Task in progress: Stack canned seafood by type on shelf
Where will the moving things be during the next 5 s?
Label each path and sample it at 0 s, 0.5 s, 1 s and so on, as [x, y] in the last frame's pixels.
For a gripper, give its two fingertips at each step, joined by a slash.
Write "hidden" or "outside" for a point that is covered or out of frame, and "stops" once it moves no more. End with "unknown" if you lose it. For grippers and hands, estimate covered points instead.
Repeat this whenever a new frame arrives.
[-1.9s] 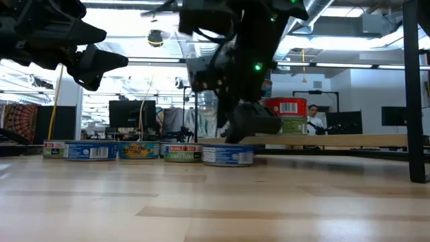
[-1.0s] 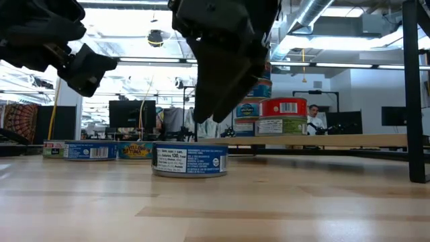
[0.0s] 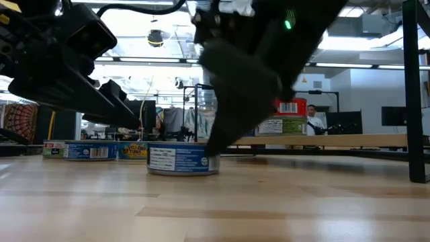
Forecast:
blue can with black tape: [183, 159] [170, 158] [156, 158] [144, 157] [143, 157] [140, 155] [149, 148] [138, 141] [127, 134] stops
robot's left gripper: [139, 128]/[118, 118] [127, 118]/[107, 109] [125, 127]/[102, 123] [119, 118]/[95, 111] [101, 114]/[72, 106] [106, 105]/[80, 96] [105, 105]/[80, 92] [98, 107]/[69, 86] [102, 112]/[67, 96] [93, 100]/[62, 88] [96, 88]/[58, 79]
robot's right gripper: [210, 159]/[224, 150] [197, 123]/[209, 121] [163, 138]/[169, 123] [166, 142]/[167, 130] [162, 140]/[155, 116] [157, 168]/[154, 153] [165, 176]/[164, 175] [164, 169]/[164, 163] [158, 92]/[179, 101] [129, 58]/[168, 72] [141, 61]/[176, 72]

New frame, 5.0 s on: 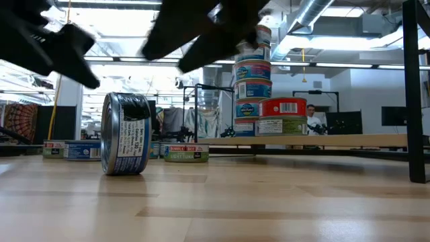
blue can with black tape: [126, 134] [125, 134] [123, 134] [121, 133] [203, 82] [259, 56] [272, 65] [279, 76] [282, 83] [282, 86] [282, 88]
robot's left gripper: [96, 88]/[58, 79] [137, 60]/[98, 52] [150, 110]/[100, 114] [141, 120]/[114, 129] [209, 64]/[201, 76] [256, 36]/[257, 46] [272, 67]/[272, 79] [278, 73]/[277, 87] [277, 77]/[276, 92] [282, 71]/[279, 93] [280, 70]/[275, 89]
robot's right gripper: [141, 61]/[176, 72] [216, 94]/[235, 99] [233, 78]/[247, 89] [236, 71]/[249, 82] outside/[265, 4] [278, 4]/[284, 25] outside outside stops

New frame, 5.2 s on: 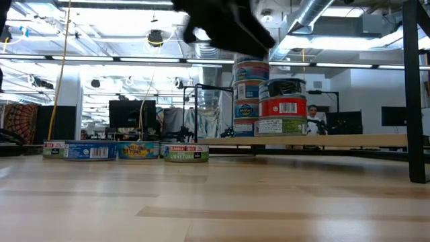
blue pull-tab can: [91, 151] [91, 151] [91, 151] [91, 151] [92, 151] [76, 152] [69, 153] [69, 153] [62, 153] [50, 154] [43, 154]
robot's left gripper: [273, 48]/[268, 59] [256, 23]/[233, 16] [191, 66]/[159, 54] [117, 110]/[110, 114] [94, 140]/[88, 144] [77, 134]/[40, 124] [109, 124]/[98, 109] [89, 130]/[72, 135] [73, 137]/[52, 143] [65, 132]/[33, 141] [54, 133]/[21, 141]
robot's right gripper: outside outside/[298, 11] outside/[291, 3] outside/[292, 2] outside/[292, 3] outside/[292, 3] outside/[292, 10] outside outside/[277, 25] [227, 2]/[231, 32] [199, 42]/[207, 67]

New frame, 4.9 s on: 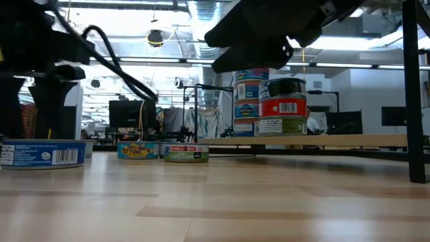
blue pull-tab can: [43, 154] [43, 154] [43, 154] [49, 154] [63, 151] [73, 146] [83, 141] [85, 144] [86, 148] [87, 153] [87, 154]
robot's left gripper: [56, 132]/[22, 142] [51, 139]/[33, 138] [48, 149]/[44, 147] [49, 149]/[48, 148] [74, 146]/[74, 146] [81, 148]/[81, 148] [98, 117]/[98, 117] [99, 118]/[99, 118] [108, 118]/[108, 118] [95, 106]/[95, 106] [73, 105]/[61, 103]
robot's right gripper: [205, 46]/[212, 69] [204, 47]/[209, 68] [202, 49]/[208, 69] [202, 49]/[208, 69] [170, 88]/[181, 91] [163, 70]/[173, 82] [167, 79]/[176, 88] [134, 93]/[148, 86] [131, 100]/[147, 96] [125, 128]/[142, 119] [119, 106]/[138, 102]

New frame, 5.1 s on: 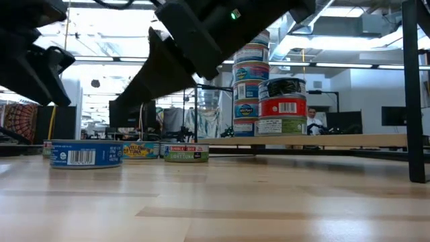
blue pull-tab can: [87, 154] [87, 154] [100, 154] [105, 154] [97, 147] [89, 139] [87, 136] stops
robot's left gripper: [69, 106]/[56, 105] [63, 128]/[47, 134] [65, 150]/[56, 156] [80, 131]/[72, 139] [90, 141]/[78, 153] [81, 156]/[80, 157] [62, 169]/[62, 169] [61, 169]/[61, 169] [38, 99]/[33, 100] [112, 89]/[72, 93] [120, 105]/[76, 109]
robot's right gripper: [120, 104]/[138, 100] [106, 80]/[126, 84] [104, 70]/[123, 80] [110, 66]/[128, 77] [110, 63]/[129, 75] [109, 62]/[128, 75] [115, 69]/[133, 82] [115, 72]/[137, 87] [158, 66]/[172, 80] [203, 20]/[209, 38] [230, 12]/[233, 35]

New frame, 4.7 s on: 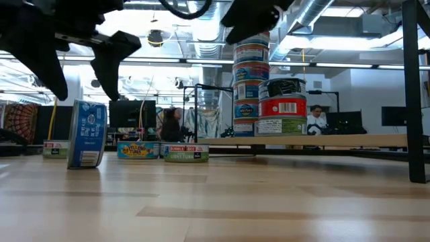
blue pull-tab can: [87, 134] [87, 134] [86, 134] [88, 139] [90, 150] [82, 154] [91, 154] [109, 152] [87, 141] [67, 135] [67, 134]
robot's left gripper: [114, 102]/[71, 104] [119, 114]/[75, 118] [113, 119]/[81, 122] [99, 112]/[98, 112] [86, 137]/[70, 140] [85, 123]/[70, 125] [67, 146]/[48, 154] [82, 154]/[81, 155] [57, 165]/[57, 165] [53, 118]/[51, 118] [108, 110]/[77, 111]
robot's right gripper: [221, 27]/[225, 43] [227, 29]/[230, 50] [240, 10]/[237, 40] [269, 27]/[261, 54] [254, 37]/[251, 62] [249, 28]/[247, 55] [246, 27]/[245, 54] [244, 26]/[243, 54] [242, 25]/[242, 53] [239, 27]/[241, 54] [255, 44]/[251, 68]

